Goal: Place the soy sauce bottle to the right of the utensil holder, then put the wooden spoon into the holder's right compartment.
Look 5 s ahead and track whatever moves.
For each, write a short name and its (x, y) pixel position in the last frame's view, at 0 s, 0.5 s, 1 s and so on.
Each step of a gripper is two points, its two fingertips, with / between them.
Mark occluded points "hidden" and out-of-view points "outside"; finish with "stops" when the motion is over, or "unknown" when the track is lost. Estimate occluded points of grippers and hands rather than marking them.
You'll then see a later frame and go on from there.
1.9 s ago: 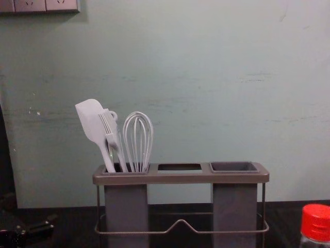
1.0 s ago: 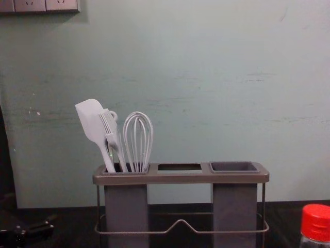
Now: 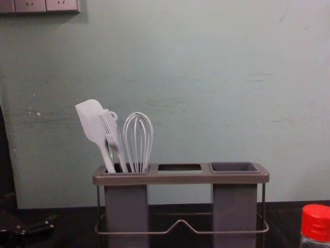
soy sauce bottle with red cap: (316, 230) (316, 230) (316, 230) (316, 230) (316, 230) (316, 229) (320, 224) (326, 218) (321, 211) (304, 204) (291, 205)
robot's right gripper: outside outside outside outside/(326, 206) (281, 242)/(321, 205) (292, 230)/(311, 212) (302, 212)/(321, 195) (325, 176)/outside (312, 166)/(328, 156) (288, 163)/(303, 155) (277, 166)/(292, 159)

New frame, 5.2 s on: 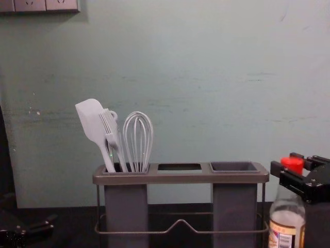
robot's right gripper: (274, 167)/(290, 159) (271, 145)/(304, 127) (256, 137)/(296, 113) (216, 207)/(258, 177) (206, 225)/(249, 193) (208, 224)/(250, 192) outside/(240, 227) outside outside outside outside

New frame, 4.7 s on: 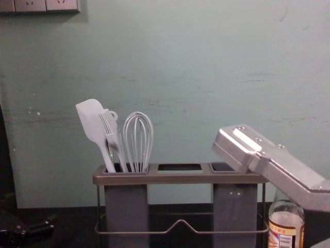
wooden spoon: hidden hidden hidden hidden hidden hidden (276, 196) (299, 163) (300, 161) (294, 148) (273, 115)
robot's right gripper: outside outside outside outside outside outside (237, 191)/(280, 166) (256, 143)/(303, 119) (257, 141)/(304, 116) (249, 121)/(296, 98) (227, 78)/(268, 61)

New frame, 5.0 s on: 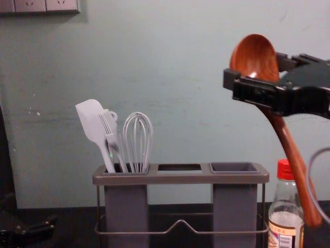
wooden spoon: (273, 115) (246, 90) (227, 74) (224, 81) (224, 103) (225, 130) (226, 149) (230, 163) (231, 177) (226, 180) (226, 180)
robot's right gripper: (227, 78)/(268, 61) (200, 61)/(236, 43) (191, 42)/(226, 28) (192, 48)/(227, 36) (198, 67)/(233, 55) (198, 98)/(234, 86) (204, 114)/(239, 103) (206, 120)/(242, 109) (208, 108)/(252, 95) (230, 53)/(277, 36) (297, 48)/outside

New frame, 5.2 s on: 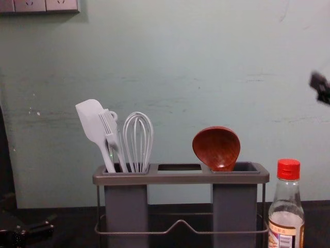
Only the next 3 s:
robot's right gripper: (315, 83)/outside (329, 165)/outside (314, 205)/outside (312, 203)/outside stops

